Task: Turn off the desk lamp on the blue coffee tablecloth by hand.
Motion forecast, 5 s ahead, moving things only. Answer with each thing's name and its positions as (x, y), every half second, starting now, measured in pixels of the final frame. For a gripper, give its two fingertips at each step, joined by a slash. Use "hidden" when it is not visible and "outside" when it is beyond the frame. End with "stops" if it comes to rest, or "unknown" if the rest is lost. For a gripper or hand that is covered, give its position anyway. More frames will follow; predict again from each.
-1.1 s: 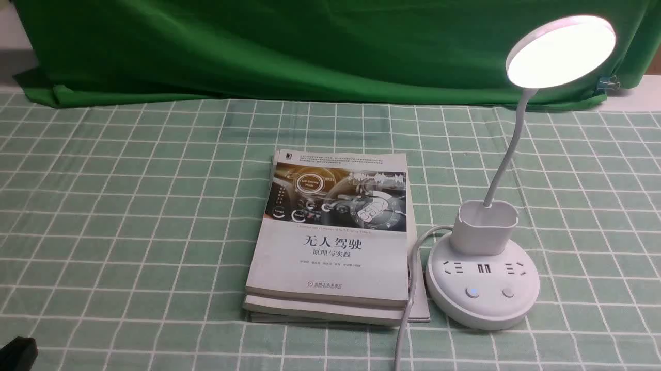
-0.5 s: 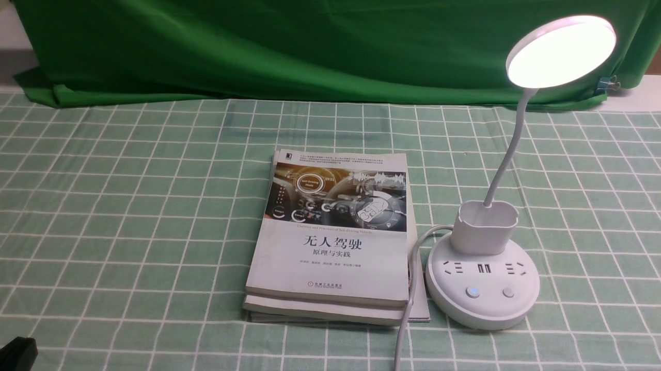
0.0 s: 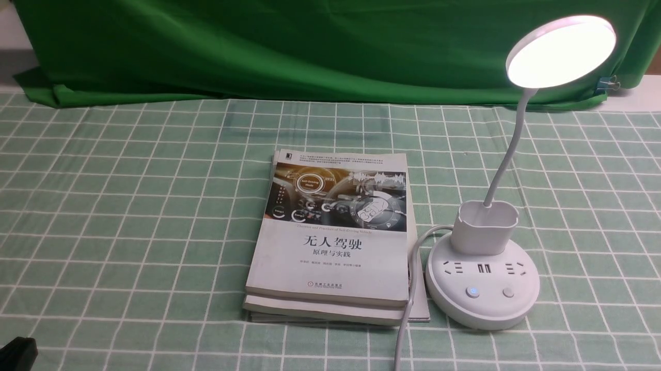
robot's right gripper: outside outside outside (657, 338)/outside (558, 303)/(562, 302) (516, 281)/(519, 281) (507, 280)/(510, 280) (508, 283)/(511, 283) (510, 283)/(512, 283) (509, 281)/(512, 281) (536, 287)/(539, 286)

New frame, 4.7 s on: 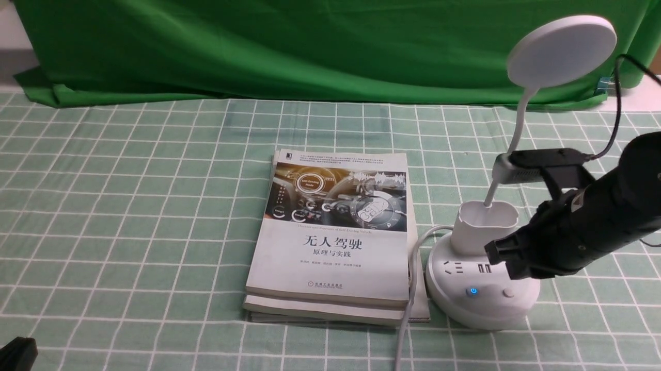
robot's right gripper: (513, 268)/(516, 267) (569, 294)/(573, 293) (605, 274)/(611, 273) outside outside outside outside outside outside stops

